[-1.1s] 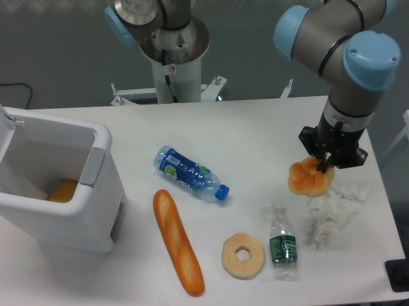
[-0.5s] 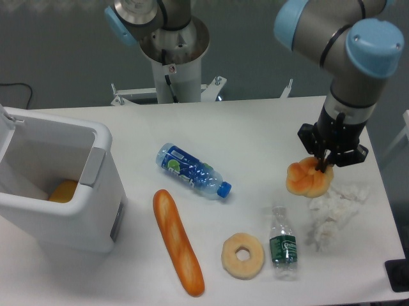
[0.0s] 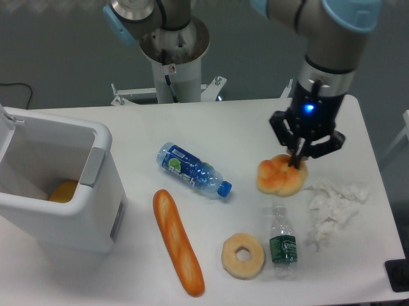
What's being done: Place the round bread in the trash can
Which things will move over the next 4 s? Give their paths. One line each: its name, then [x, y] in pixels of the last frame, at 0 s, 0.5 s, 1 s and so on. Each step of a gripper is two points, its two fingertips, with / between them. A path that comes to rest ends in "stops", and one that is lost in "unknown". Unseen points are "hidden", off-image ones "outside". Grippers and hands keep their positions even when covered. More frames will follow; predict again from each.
round knotted bread roll: [282, 175] [191, 176] [105, 178] [54, 164] hidden hidden hidden hidden hidden
gripper: [295, 166]/[295, 166] [205, 167]/[205, 167] [126, 168]/[126, 168] [68, 151]/[68, 151] [77, 160]/[55, 140] [103, 161]/[68, 134] [241, 149]/[198, 132] [328, 149]/[289, 133] [361, 158]/[325, 141]

